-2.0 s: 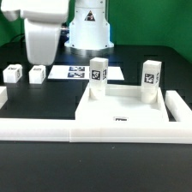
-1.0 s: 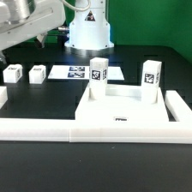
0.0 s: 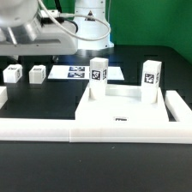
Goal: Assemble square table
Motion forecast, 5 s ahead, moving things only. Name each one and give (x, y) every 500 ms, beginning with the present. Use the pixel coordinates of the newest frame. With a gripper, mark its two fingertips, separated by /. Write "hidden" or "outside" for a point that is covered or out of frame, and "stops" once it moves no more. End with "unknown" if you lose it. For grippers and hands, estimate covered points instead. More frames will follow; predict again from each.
white table leg: (38, 74) (38, 74) (38, 74) (38, 74) (38, 74) (40, 74) (41, 74) (42, 74) (42, 74) (42, 74) (48, 49)
gripper: (25, 63)/(52, 62) (28, 65)/(55, 63) (22, 66)/(48, 64) (23, 67)/(49, 65) (27, 74)/(52, 72) (28, 74)/(48, 71) (34, 73)/(45, 71) (34, 73)/(45, 71) (35, 73)/(46, 72) (35, 73)/(46, 72) (36, 48)/(48, 45)

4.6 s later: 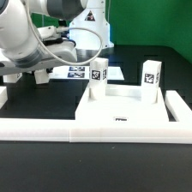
white table leg: (42, 74) (49, 43) (63, 21) (86, 12) (109, 3) (114, 11) (130, 25) (170, 53) (165, 58) (160, 69) (157, 81)
gripper: (35, 73)/(46, 72) (38, 38)/(51, 35) (43, 27)/(56, 25) (73, 1)/(88, 0) outside (108, 2)/(126, 0) (121, 14)/(138, 12) (164, 46)/(181, 46) (159, 45)/(176, 45) (150, 61)/(168, 62) (147, 73)/(164, 74)

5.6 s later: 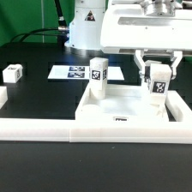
white table leg: (158, 88) (159, 93) (161, 94) (162, 95) (162, 95) (162, 95) (159, 95) (155, 95) (150, 93) (149, 93) (157, 94)
white square tabletop: (122, 106) (122, 106) (122, 107) (122, 107) (122, 107) (122, 107) (122, 107) (121, 106) (118, 106) (117, 106) (122, 107)
gripper: (150, 77)/(167, 77) (150, 83)/(167, 84) (151, 84)/(168, 85) (140, 83)/(178, 85) (140, 83)/(178, 85) (146, 77)/(186, 78) (133, 83)/(173, 85) (133, 87)/(170, 90) (142, 88)/(158, 91) (145, 87)/(158, 92) (162, 90)/(169, 95)

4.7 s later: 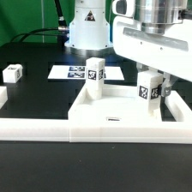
white table leg: (149, 93) (160, 95) (162, 95) (160, 95) (160, 95) (160, 95) (163, 95) (171, 96) (172, 96) (172, 96) (169, 96)
white square tabletop: (117, 106) (124, 108) (126, 108) (126, 108) (126, 108) (126, 108) (129, 108) (137, 109) stops
gripper: (151, 89)/(162, 94) (168, 91)/(173, 97) (169, 90)/(174, 99) (151, 85)/(170, 97) (141, 85)/(174, 92) (142, 87)/(182, 92) (154, 88)/(171, 91) (162, 88)/(174, 92) (164, 88)/(167, 92) (171, 88)/(171, 92) (162, 83)/(181, 91)

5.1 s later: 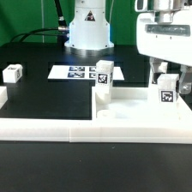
white table leg: (168, 96) (168, 96) (168, 96) (167, 96) (167, 96) (172, 96) stops
gripper: (160, 83)/(181, 91) (158, 81)/outside (141, 86)/(181, 90) (148, 87)/(173, 90) (153, 88)/(169, 90) (157, 87)/(168, 91) (159, 85)/(159, 88) (164, 81)/(171, 86) (158, 79)/(187, 84) (146, 91)/(182, 94) (155, 91)/outside

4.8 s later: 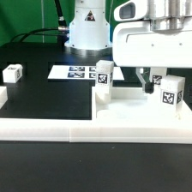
white table leg: (171, 97) (171, 97) (171, 97) (171, 97) (172, 97) (173, 97) (169, 93) stops
white square tabletop: (137, 109) (137, 109) (137, 109) (137, 109) (137, 109) (137, 109) (135, 104) stops
gripper: (152, 93)/(190, 96) (154, 92)/outside (153, 88)/(190, 92) (145, 86)/(180, 92) (157, 88)/(165, 90) (161, 89)/(161, 89) (174, 73)/outside (160, 74)/outside (160, 78)/outside (153, 88)/(190, 91) (157, 89)/(188, 92)

